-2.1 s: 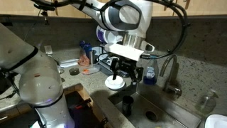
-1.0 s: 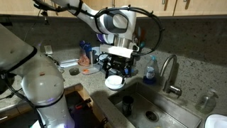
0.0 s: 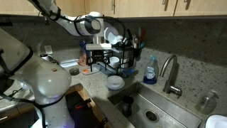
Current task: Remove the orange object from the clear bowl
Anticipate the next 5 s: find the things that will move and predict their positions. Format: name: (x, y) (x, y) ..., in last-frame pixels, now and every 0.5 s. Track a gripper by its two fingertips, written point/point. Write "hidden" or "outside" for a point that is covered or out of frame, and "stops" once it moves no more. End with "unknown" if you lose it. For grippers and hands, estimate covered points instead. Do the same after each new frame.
gripper: (105, 70)/(93, 71) (98, 65)/(87, 65) (98, 65)/(86, 65) (98, 63)/(87, 63) (90, 61)/(79, 62) (86, 60)/(76, 61) (86, 59)/(77, 60) (86, 59)/(77, 60) (86, 61)/(77, 61) (87, 63)/(78, 63) (87, 66)/(79, 67)

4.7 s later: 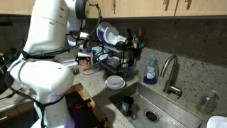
gripper: (87, 64)/(79, 64) (87, 67)/(80, 68) (91, 64)/(84, 65) (94, 67)/(86, 68) (93, 70)/(85, 71) (89, 71)/(85, 72) (88, 72)/(87, 72) (89, 70)/(89, 70) (89, 70)/(86, 70) (90, 69)/(83, 70) (90, 70)/(83, 70)

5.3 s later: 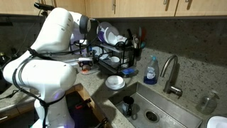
small orange object: (85, 71) (85, 71) (85, 71) (84, 71) (84, 70) (83, 69) (81, 66) hidden hidden hidden hidden
gripper: (90, 69)/(83, 70) (91, 70)/(84, 71) (90, 70)/(86, 70) (88, 70)/(87, 70) (88, 70)/(87, 70) (87, 68)/(86, 68) (85, 64)/(84, 64) (80, 65)/(79, 65) (76, 67)/(76, 67) (75, 69)/(74, 69) (77, 68)/(72, 68)

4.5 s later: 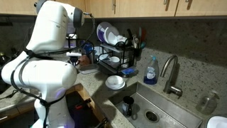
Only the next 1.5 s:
gripper: (75, 69)/(74, 69) (76, 68)/(72, 68) (82, 65)/(74, 65) (85, 62)/(77, 62)

